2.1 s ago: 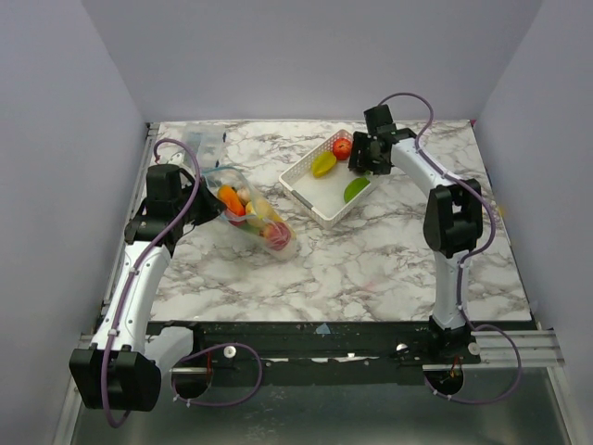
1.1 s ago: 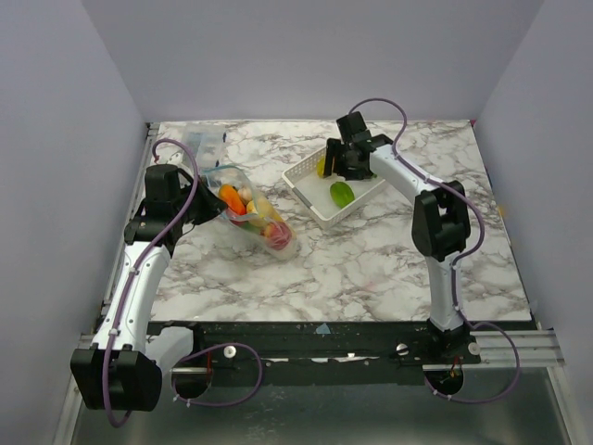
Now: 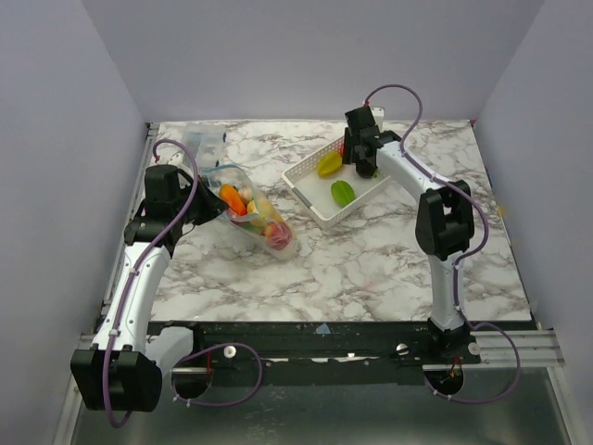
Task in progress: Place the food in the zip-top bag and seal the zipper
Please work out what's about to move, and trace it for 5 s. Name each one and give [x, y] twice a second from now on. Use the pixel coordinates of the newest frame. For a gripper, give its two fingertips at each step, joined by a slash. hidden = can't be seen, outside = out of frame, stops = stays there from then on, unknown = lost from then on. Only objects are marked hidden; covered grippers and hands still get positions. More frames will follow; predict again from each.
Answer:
clear zip-top bag with food: [252, 213] [252, 213] [252, 213] [252, 213] [252, 213] [252, 212] [252, 210] [251, 208] [252, 208] [250, 229] [254, 240]
dark round fruit: [366, 169] [361, 167] [361, 165] [270, 159] [244, 173] [236, 184] [246, 187] [244, 189] [244, 190] [246, 205] [249, 211]
robot's left gripper: [228, 204]/[228, 204] [228, 203]/[228, 203] [227, 204]/[227, 204] [227, 204]/[227, 204] [227, 204]/[227, 204] [227, 204]/[227, 204] [227, 204]/[227, 204] [229, 206]/[229, 206] [231, 207]/[231, 207] [233, 204]/[233, 204] [227, 226]/[239, 213]
robot's right gripper: [352, 161]/[376, 163] [354, 163]/[371, 164] [356, 161]/[371, 161] [271, 158]/[284, 154] [231, 169]/[242, 163] [230, 180]/[249, 170] [253, 198]/[275, 184] [262, 222]/[279, 202] [257, 209]/[258, 208] [268, 227]/[268, 226] [272, 219]/[272, 219]

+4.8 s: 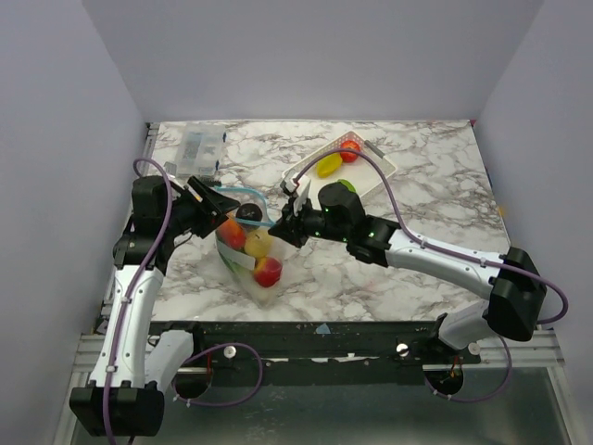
clear zip-top bag with food: [248, 244] [283, 235] [333, 232] [357, 243] [347, 242] [334, 239] [322, 237] [311, 238] [311, 238] [317, 229] [323, 220]
dark round fruit: [248, 216] [270, 206] [332, 202] [361, 217] [354, 219] [350, 218] [346, 219] [335, 233] [335, 234] [334, 226] [333, 218]
robot's left gripper: [228, 215]/[238, 202] [234, 221]/[247, 216] [274, 212]/[287, 219] [298, 233]/[310, 246] [303, 232]/[322, 253] [313, 226]/[320, 232] [306, 216]/[306, 216] [301, 219]/[301, 219] stops
robot's right gripper: [270, 228]/[270, 228] [287, 210]/[287, 210] [343, 207]/[344, 207] [345, 231]/[345, 231] [322, 218]/[322, 218] [319, 212]/[319, 213] [340, 165]/[368, 170] [361, 184]/[382, 192] [367, 213]/[378, 224] [356, 217]/[362, 226] [358, 204]/[358, 204]

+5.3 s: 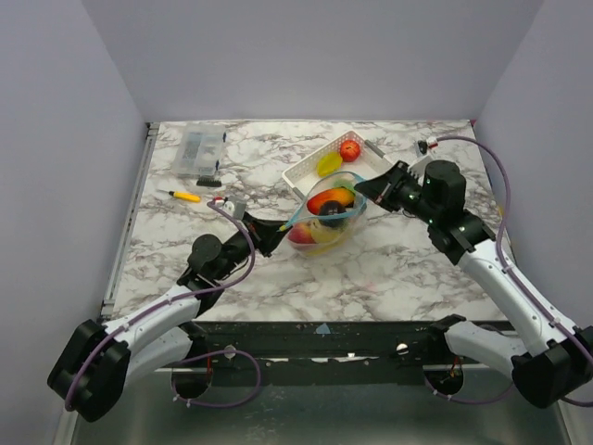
clear zip-top bag with food: [326, 214] [326, 211] [323, 225] [325, 216] [327, 220] [328, 220] [326, 223] [325, 224] stops
robot's right gripper: [357, 186]/[357, 186] [366, 177]/[366, 177] [363, 193]/[363, 193] [364, 206]/[364, 206] [364, 190]/[364, 190] [361, 191]/[362, 192] [340, 169]/[361, 154] [302, 222]/[298, 193] [296, 223]/[293, 208] [293, 217]/[292, 211] [291, 217]/[290, 211]

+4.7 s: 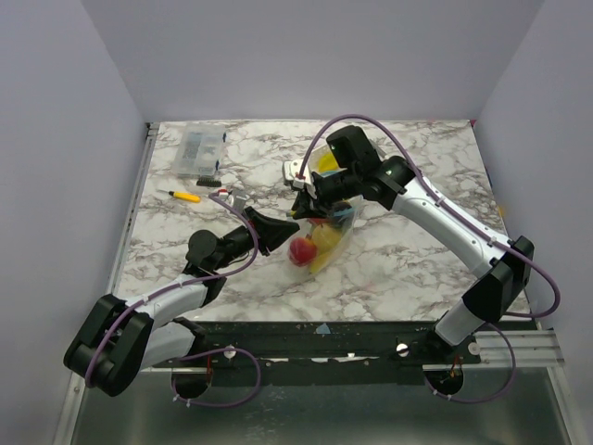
clear zip-top bag with food: [324, 227] [324, 227] [323, 227] [320, 229] [315, 234] [310, 237] [305, 238] [298, 240] [288, 239] [270, 235] [255, 233]
dark round fruit: [340, 213] [340, 213] [339, 213] [337, 216] [334, 221] [330, 225] [322, 226] [314, 229] [303, 229] [288, 218] [265, 206]
robot's left gripper: [299, 224]/[299, 224] [299, 225]/[299, 225] [290, 214]/[296, 222] [297, 217]/[298, 217] [283, 216]/[283, 216] [275, 216]/[275, 216] [263, 217]/[263, 217] [250, 216]/[250, 216] [243, 214]/[243, 214] [231, 208]/[231, 208] [218, 202]/[218, 202]
robot's right gripper: [292, 217]/[291, 212] [291, 216]/[290, 213] [290, 216]/[290, 216] [289, 215]/[289, 215] [305, 210]/[305, 210] [323, 210]/[323, 210] [332, 212]/[332, 212] [341, 214]/[341, 214] [344, 224]/[349, 210] [342, 220]/[361, 193] [346, 203]/[374, 187]

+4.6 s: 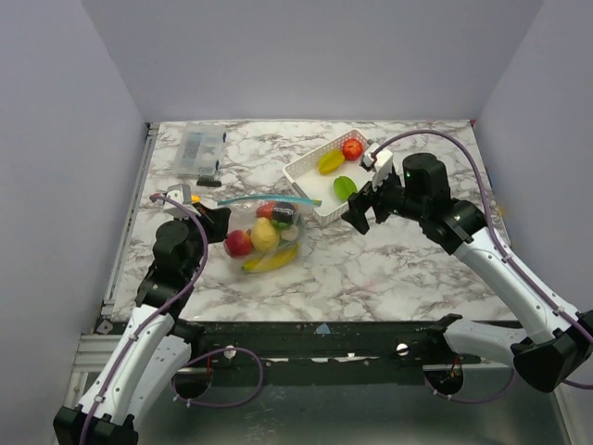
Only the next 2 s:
clear zip-top bag with food: [264, 233] [253, 233] [242, 233] [236, 233] [236, 233]
dark round fruit: [284, 213] [260, 205] [239, 200] [230, 200] [230, 200]
robot's left gripper: [228, 208]/[228, 208] [216, 207]/[216, 207] [196, 222]/[216, 208] [187, 180]/[213, 176] [159, 165]/[195, 171]
robot's right gripper: [343, 214]/[365, 190] [348, 201]/[377, 185] [367, 191]/[399, 177] [399, 185]/[435, 177] [442, 179]/[481, 176]

